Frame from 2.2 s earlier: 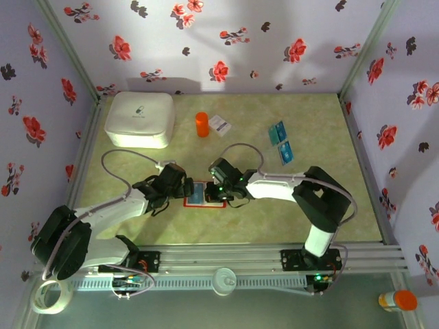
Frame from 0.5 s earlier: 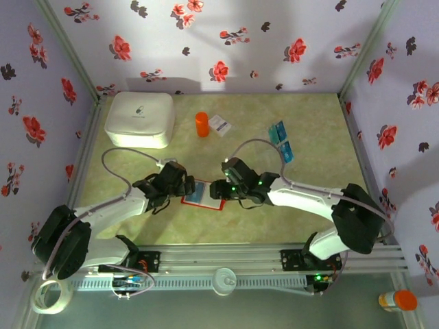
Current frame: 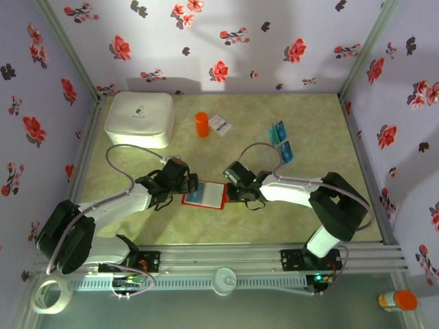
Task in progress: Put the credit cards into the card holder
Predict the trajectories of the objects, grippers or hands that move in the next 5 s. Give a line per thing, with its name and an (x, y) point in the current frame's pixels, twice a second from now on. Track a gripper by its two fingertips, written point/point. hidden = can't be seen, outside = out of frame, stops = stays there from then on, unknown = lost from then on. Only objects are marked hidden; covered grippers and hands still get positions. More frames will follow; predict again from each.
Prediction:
red card holder: (205, 195) (205, 191) (204, 190) (204, 189) (208, 188) stops
robot's left gripper: (169, 182)/(192, 180) (181, 182)/(203, 180) (183, 183)/(205, 182) (184, 182)/(206, 181) (197, 173)/(216, 172) (210, 180)/(228, 179) (213, 184)/(232, 184) (204, 168)/(223, 165) (163, 160)/(181, 152) (162, 177)/(184, 169) (175, 181)/(197, 179)
robot's right gripper: (232, 194)/(236, 194) (233, 187)/(233, 187) (232, 188)/(232, 188) (231, 189)/(232, 189) (229, 187)/(229, 187) (233, 176)/(241, 178) (241, 167)/(250, 170) (229, 175)/(236, 177) (189, 169)/(195, 170) (206, 185)/(209, 185) (214, 188)/(217, 188)

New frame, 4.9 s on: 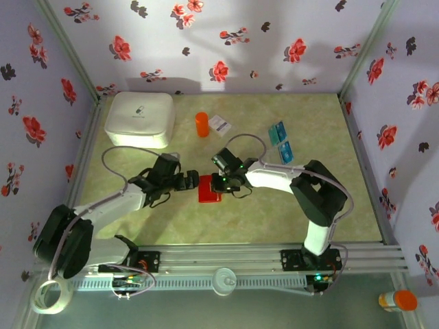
robot's left gripper: (173, 180)/(195, 177) (179, 183)/(202, 184) (182, 185)/(204, 187) stops
robot's right gripper: (214, 188)/(217, 188) (215, 189)/(218, 189) (215, 188)/(218, 189) (219, 174)/(225, 174) (223, 180)/(231, 181) (225, 182)/(227, 182) (220, 181)/(220, 181) (214, 183)/(214, 183) stops

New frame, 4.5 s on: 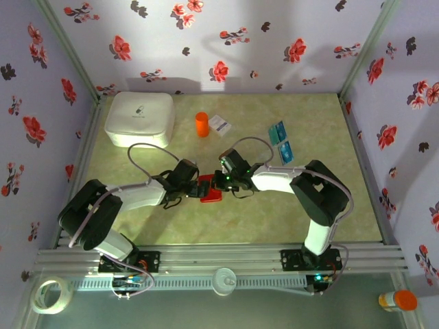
robot's left gripper: (182, 185)/(204, 187) (182, 185)/(204, 187) (182, 185)/(204, 187) (182, 185)/(204, 187) (182, 185)/(204, 188) (182, 185)/(204, 188) (181, 185)/(204, 187) (181, 185)/(203, 184) (171, 177)/(193, 174) (149, 151)/(173, 147) (116, 161)/(142, 156)
robot's right gripper: (213, 186)/(214, 186) (215, 184)/(215, 184) (216, 182)/(216, 182) (214, 183)/(215, 183) (213, 184)/(214, 184) (213, 185)/(214, 185) (214, 186)/(214, 186) (213, 187)/(213, 187) (202, 186)/(215, 185) (233, 150)/(255, 153) (305, 156)/(327, 169)

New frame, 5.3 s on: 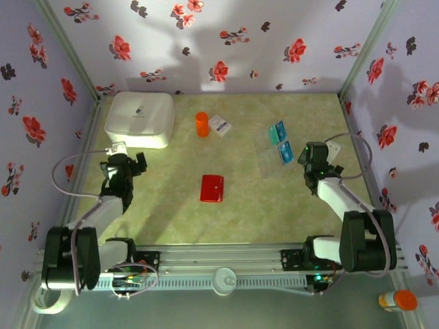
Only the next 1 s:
robot's left gripper: (111, 160)/(136, 154) (116, 155)/(140, 151) (121, 154)/(145, 152)
robot's right gripper: (311, 155)/(334, 167) (302, 152)/(325, 159) (298, 150)/(321, 156)

